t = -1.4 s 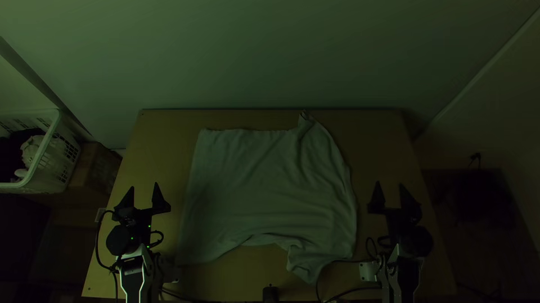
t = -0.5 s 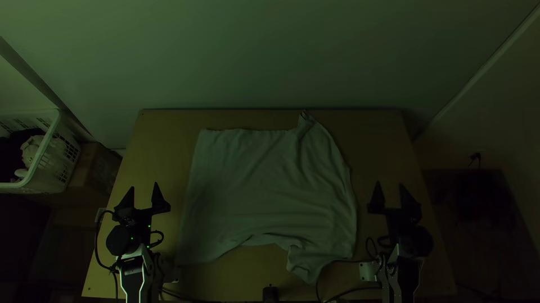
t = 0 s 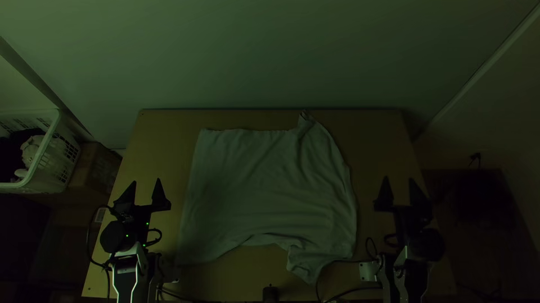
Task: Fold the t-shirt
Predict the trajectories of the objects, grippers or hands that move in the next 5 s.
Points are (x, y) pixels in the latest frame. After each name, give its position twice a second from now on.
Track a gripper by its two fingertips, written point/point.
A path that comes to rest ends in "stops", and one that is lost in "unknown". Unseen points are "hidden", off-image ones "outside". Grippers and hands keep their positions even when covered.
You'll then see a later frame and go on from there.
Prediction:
robot's left gripper: (135, 181)/(162, 178) (121, 146)/(150, 143) (129, 112)/(157, 110) (149, 101)/(175, 100) (177, 120)/(199, 119) (184, 126)/(204, 127) (190, 129)/(210, 131) (195, 128)/(213, 131) (194, 128)/(213, 130) (192, 128)/(212, 130) (188, 127)/(208, 128)
robot's right gripper: (383, 175)/(410, 178) (401, 138)/(430, 141) (392, 97)/(419, 101) (364, 88)/(388, 90) (337, 101)/(358, 103) (330, 111)/(349, 116) (325, 115)/(345, 119) (323, 120)/(342, 123) (319, 127)/(337, 130) (317, 132)/(336, 135) (320, 128)/(339, 131)

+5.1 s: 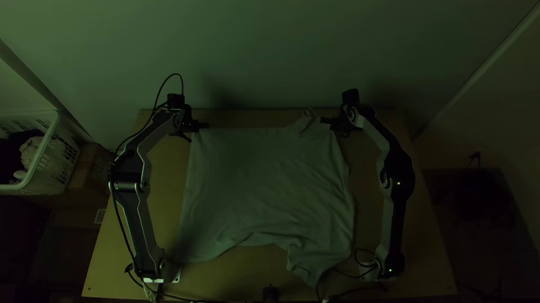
robot's left gripper: (185, 126)/(205, 127) (182, 112)/(202, 112) (182, 122)/(202, 121) (181, 134)/(201, 133) (176, 145)/(196, 144) (174, 156)/(195, 156) (175, 163)/(195, 162) (166, 163)/(188, 164) (160, 206)/(183, 211) (162, 226)/(184, 235) (167, 230)/(187, 243)
robot's right gripper: (324, 126)/(342, 130) (329, 109)/(348, 114) (329, 120)/(348, 124) (331, 132)/(351, 134) (334, 143)/(355, 145) (333, 162)/(354, 163) (338, 170)/(359, 172) (352, 174)/(376, 178) (355, 191)/(380, 198) (348, 208)/(373, 216) (345, 210)/(370, 218)

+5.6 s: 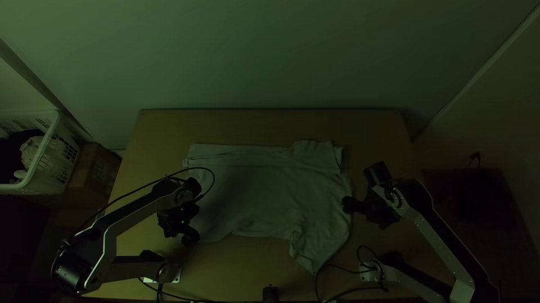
light grey t-shirt: (269, 197) (269, 197) (269, 197) (269, 195) (270, 191) (271, 187) (270, 177) (269, 172) (268, 168) stops
robot's left gripper: (170, 235)/(189, 248) (172, 233)/(190, 247) (172, 233)/(190, 246) (172, 233)/(190, 245) (171, 221)/(190, 232) (167, 208)/(187, 216) (170, 187)/(190, 194) (171, 169)/(192, 175) (177, 152)/(197, 157) (182, 150)/(200, 155) (184, 148)/(201, 147)
robot's right gripper: (342, 211)/(367, 219) (331, 230)/(356, 234) (326, 239)/(350, 243) (322, 244)/(345, 246) (330, 228)/(353, 232) (338, 214)/(361, 218) (342, 188)/(365, 193) (340, 168)/(362, 173) (337, 153)/(357, 158) (332, 146)/(351, 151) (343, 136)/(363, 142)

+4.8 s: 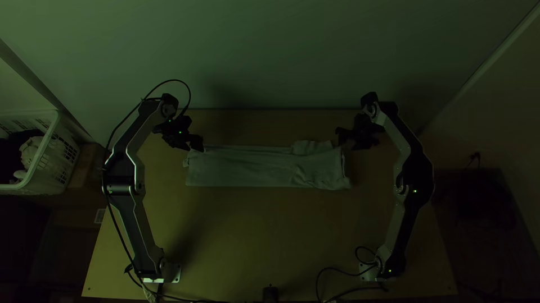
light grey t-shirt: (267, 166) (267, 166) (267, 166) (268, 166) (268, 166) (268, 166) (233, 167) (206, 170) (200, 168) (215, 166) (229, 165)
robot's left gripper: (186, 150)/(204, 152) (177, 147)/(191, 141) (177, 163)/(189, 156) (185, 163)/(197, 159) (206, 162)/(219, 160) (203, 162)/(219, 161) (167, 164)/(185, 161) (134, 170)/(154, 166) (125, 154)/(150, 158) (148, 133)/(174, 144) (194, 129)/(217, 142)
robot's right gripper: (335, 144)/(354, 149) (356, 121)/(376, 128) (376, 104)/(399, 113) (381, 107)/(405, 117) (371, 113)/(396, 123) (367, 122)/(390, 131) (365, 120)/(387, 128) (367, 119)/(390, 127) (368, 127)/(391, 135) (371, 133)/(393, 141) (374, 138)/(397, 147)

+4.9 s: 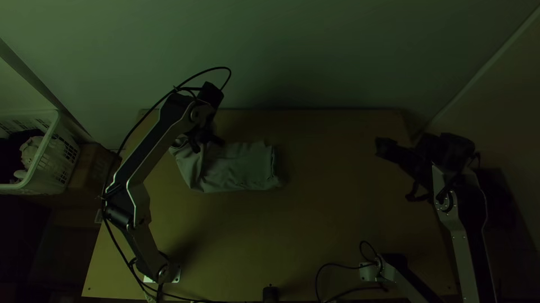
light grey t-shirt: (226, 165) (240, 167) stops
robot's left gripper: (186, 129)/(209, 143) (226, 139)/(245, 153) (260, 150)/(276, 167) (254, 138)/(273, 154) (224, 118)/(250, 128) (147, 105)/(178, 105) (117, 139)/(149, 136) (134, 174)/(162, 172) (148, 195)/(173, 193) (152, 194)/(176, 191) (145, 187)/(170, 185)
robot's right gripper: (374, 136)/(396, 145) (377, 147)/(398, 156) (374, 162)/(396, 170) (375, 152)/(398, 158) (376, 128)/(401, 132) (393, 120)/(423, 122) (401, 139)/(434, 138) (390, 172)/(423, 170) (376, 181)/(405, 181) (369, 185)/(395, 186) (369, 185)/(394, 186)

